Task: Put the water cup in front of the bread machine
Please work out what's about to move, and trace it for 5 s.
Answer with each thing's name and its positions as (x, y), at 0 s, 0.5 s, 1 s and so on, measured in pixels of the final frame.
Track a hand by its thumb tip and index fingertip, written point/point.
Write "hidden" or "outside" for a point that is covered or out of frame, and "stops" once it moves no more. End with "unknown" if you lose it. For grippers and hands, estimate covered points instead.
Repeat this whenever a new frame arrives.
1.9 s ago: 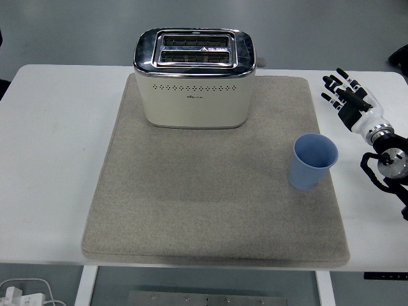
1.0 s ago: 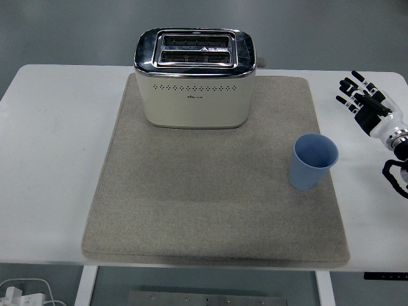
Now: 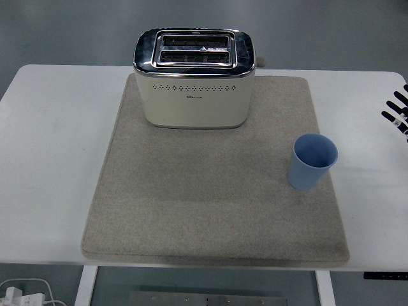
black and white robot hand: (403, 110)/(405, 86) (389, 139)/(394, 106) (371, 167)/(372, 132) (361, 173)/(364, 138) (343, 180)/(347, 143) (338, 179)/(344, 141) (329, 178)/(337, 139) (318, 178)/(325, 136) (305, 177)/(314, 136) (296, 177)/(304, 134) (295, 177)/(302, 134)

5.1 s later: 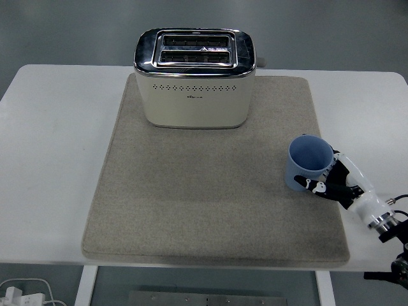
blue plastic cup: (309, 163) (304, 163) (300, 161) (287, 152) (261, 143) (234, 136) (206, 132) (196, 131) (200, 131) (202, 137) (204, 137)
black and white robot hand: (295, 177)/(302, 135) (287, 177)/(296, 135) (284, 172)/(292, 134) (271, 162)/(281, 125) (245, 154)/(255, 117) (219, 148)/(228, 110) (192, 144)/(201, 107) (182, 143)/(191, 105) (186, 142)/(194, 106) (188, 147)/(198, 111) (190, 148)/(200, 108)

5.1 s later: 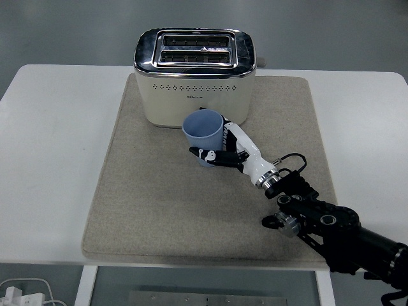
blue plastic cup: (204, 137) (207, 139) (208, 140) (209, 140) (216, 137) (219, 136) (221, 137) (223, 138) stops
black and white robot hand: (190, 149)/(200, 108) (189, 152)/(201, 110) (190, 153)/(201, 111) (192, 153)/(203, 112) (205, 151)/(215, 112) (212, 149)/(222, 109) (220, 148)/(230, 108) (234, 149)/(243, 111) (261, 138)/(271, 101) (292, 102)/(306, 72) (296, 73)/(311, 51)

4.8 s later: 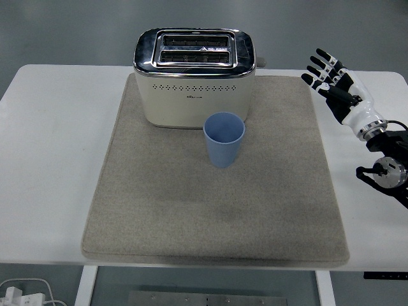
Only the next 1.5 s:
black and white robot hand: (302, 76)/(317, 50) (289, 69)/(302, 52) (292, 67)/(299, 46) (294, 66)/(297, 43)

